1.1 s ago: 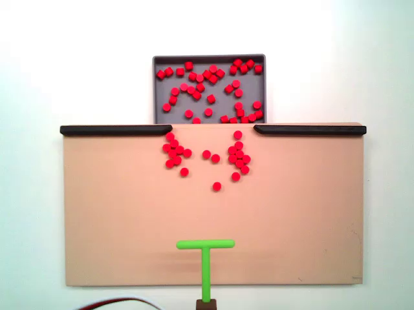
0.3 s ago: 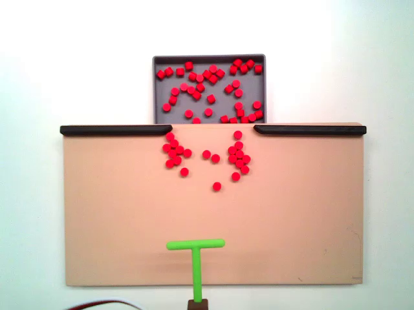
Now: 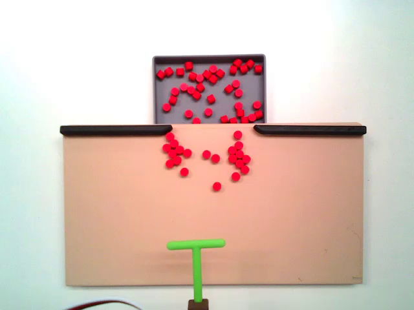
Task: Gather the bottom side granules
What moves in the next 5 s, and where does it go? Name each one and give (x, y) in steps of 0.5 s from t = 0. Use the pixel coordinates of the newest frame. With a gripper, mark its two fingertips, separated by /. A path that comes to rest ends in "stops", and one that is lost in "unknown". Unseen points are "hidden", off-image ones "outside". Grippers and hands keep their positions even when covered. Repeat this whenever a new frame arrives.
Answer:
green T-shaped pusher with brown handle: (197, 284) (198, 284) (199, 284) (201, 284) (205, 281) (213, 251) (213, 242) (212, 232) (213, 212) (212, 202) (208, 219)
red cylindrical granule: (217, 187) (217, 187) (217, 187) (217, 187) (217, 187) (217, 187) (217, 187) (217, 184) (219, 172) (221, 159) (221, 159)
black robot gripper: outside outside outside outside outside (199, 275)/(228, 276) (199, 265)/(226, 266) (199, 255)/(226, 256) (199, 236)/(226, 237) (198, 226)/(225, 226) (193, 242)/(222, 243)

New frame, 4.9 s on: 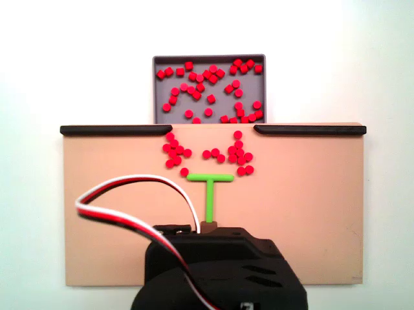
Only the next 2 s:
green T-shaped pusher with brown handle: (210, 211) (204, 248) (209, 263) (206, 262) (203, 260)
black robot gripper: (195, 234)/(223, 235) (188, 273)/(219, 274) (192, 290)/(226, 292) (190, 289)/(223, 290) (187, 289)/(221, 288)

